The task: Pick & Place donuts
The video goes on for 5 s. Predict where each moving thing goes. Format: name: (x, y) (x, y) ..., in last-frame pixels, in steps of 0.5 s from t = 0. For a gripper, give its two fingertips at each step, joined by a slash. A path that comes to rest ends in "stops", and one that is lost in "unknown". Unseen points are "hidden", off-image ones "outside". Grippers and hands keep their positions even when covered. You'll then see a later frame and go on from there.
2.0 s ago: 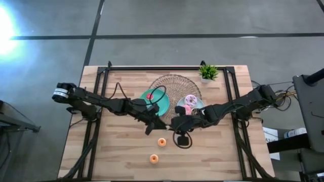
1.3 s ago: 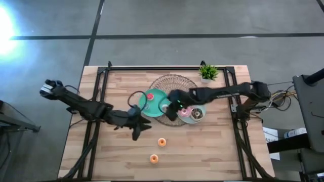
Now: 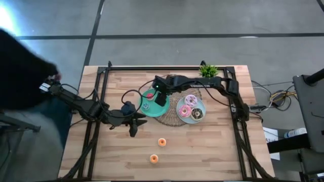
small pink-iced donut: (162, 142) (162, 142) (162, 142) (162, 142) (162, 142) hidden hidden hidden (160, 120) (157, 109) (157, 109)
robot's left gripper: (146, 116)/(147, 120) (145, 116)/(147, 119) (145, 115)/(147, 118) (145, 116)/(146, 119) (142, 122)/(143, 126) (137, 120)/(138, 124) (136, 120)/(136, 124) (136, 120)/(137, 124) (135, 120)/(136, 125) (144, 114)/(145, 119) (146, 110)/(148, 115)
robot's right gripper: (160, 95)/(162, 90) (169, 108)/(170, 101) (176, 135)/(174, 128) (169, 150)/(167, 144) (161, 150)/(161, 144) (161, 147)/(161, 142) (162, 149)/(162, 144) (161, 146)/(162, 144) (159, 129)/(159, 129) (157, 108)/(157, 108) (158, 109)/(158, 109)

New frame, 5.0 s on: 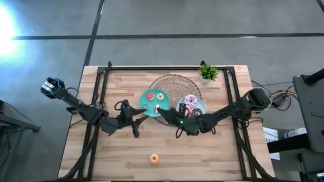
robot's left gripper: (146, 110)/(148, 115) (150, 112)/(152, 116) (153, 110)/(157, 116) (154, 109)/(157, 114) (157, 108)/(159, 112) (157, 110)/(157, 110) (152, 109)/(152, 109) (154, 106)/(154, 106) (152, 105)/(152, 107) (153, 108)/(153, 110) (142, 141)/(142, 143)
robot's right gripper: (158, 109)/(158, 109) (157, 109)/(157, 109) (157, 108)/(157, 108) (157, 108)/(157, 108) (157, 108)/(157, 108) (159, 108)/(160, 109) (174, 106)/(178, 106) (179, 104)/(182, 103) (178, 105)/(182, 105) (178, 106)/(182, 105) (175, 124)/(179, 121)

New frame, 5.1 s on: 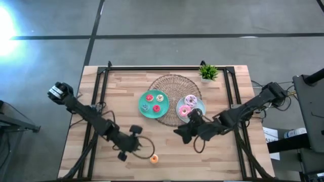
small orange donut: (154, 159) (154, 159) (154, 159) (154, 158) (154, 158) (153, 156) (151, 157) (152, 151) (153, 147) (156, 145) (156, 144)
robot's left gripper: (142, 146)/(141, 148) (145, 163)/(144, 165) (154, 163)/(153, 164) (154, 162)/(152, 166) (153, 160)/(152, 163) (153, 158)/(153, 158) (150, 160)/(150, 160) (151, 152)/(151, 152) (153, 149)/(153, 149) (155, 146)/(155, 146) (156, 143)/(155, 146)
robot's right gripper: (174, 130)/(178, 127) (175, 137)/(179, 134) (177, 140)/(181, 136) (178, 142)/(181, 138) (178, 142)/(181, 137) (177, 141)/(180, 136) (171, 142)/(172, 133) (162, 151)/(161, 141) (158, 150)/(157, 142) (157, 149)/(156, 142) (157, 146)/(157, 144)

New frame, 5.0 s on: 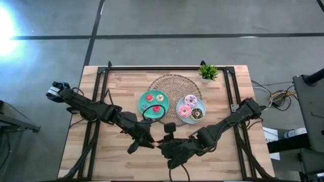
small orange donut: (156, 144) hidden hidden hidden hidden hidden hidden hidden hidden hidden (159, 104)
robot's left gripper: (156, 143)/(155, 146) (150, 128)/(150, 132) (137, 129)/(137, 133) (133, 132)/(133, 136) (132, 131)/(133, 135) stops
robot's right gripper: (157, 146)/(157, 144) (169, 134)/(169, 134) (163, 111)/(163, 111) (162, 104)/(163, 104) (165, 105)/(167, 104) (164, 102)/(166, 101) (166, 102)/(166, 102) (161, 105)/(161, 105) (162, 105)/(164, 104) (160, 104)/(163, 102) (161, 109)/(164, 105)

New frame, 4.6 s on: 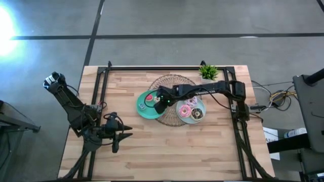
small pink-iced donut: hidden (157, 110) (157, 110) (157, 110) (156, 110) (156, 110) (157, 111) (157, 111) (155, 109) (152, 101) (153, 90)
robot's left gripper: (132, 129)/(133, 133) (132, 129)/(133, 133) (132, 129)/(133, 133) (133, 122)/(134, 126) (147, 105)/(148, 108) (153, 106)/(154, 108) (155, 107)/(156, 109) (155, 109)/(156, 111) (156, 108)/(156, 108) (152, 98)/(152, 98) (150, 88)/(150, 88)
robot's right gripper: (160, 106)/(163, 103) (160, 109)/(163, 105) (153, 114)/(156, 109) (160, 116)/(163, 112) (176, 123)/(178, 118) (195, 121)/(198, 116) (196, 117)/(199, 113) (196, 115)/(199, 111) (196, 114)/(200, 110) (193, 116)/(197, 111) (174, 100)/(174, 100)

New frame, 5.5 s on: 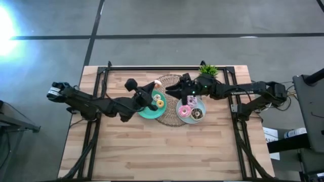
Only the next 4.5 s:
small pink-iced donut: (158, 83) (158, 82) (160, 81) (162, 81) (164, 81) (165, 88) hidden hidden hidden hidden
robot's left gripper: (154, 82)/(154, 82) (154, 80)/(154, 80) (156, 79)/(156, 79) (159, 80)/(159, 80) (161, 82)/(161, 82) (148, 77)/(153, 81) (131, 84)/(136, 87) (127, 86)/(131, 90) (121, 85)/(125, 88) (120, 86)/(123, 89)
robot's right gripper: (165, 91)/(165, 89) (164, 86)/(165, 81) (163, 87)/(165, 80) (163, 87)/(165, 80) (164, 84)/(165, 81) (167, 86)/(167, 86) (159, 102)/(159, 101) (153, 106)/(153, 105) (152, 104)/(152, 104) (154, 108)/(153, 107)

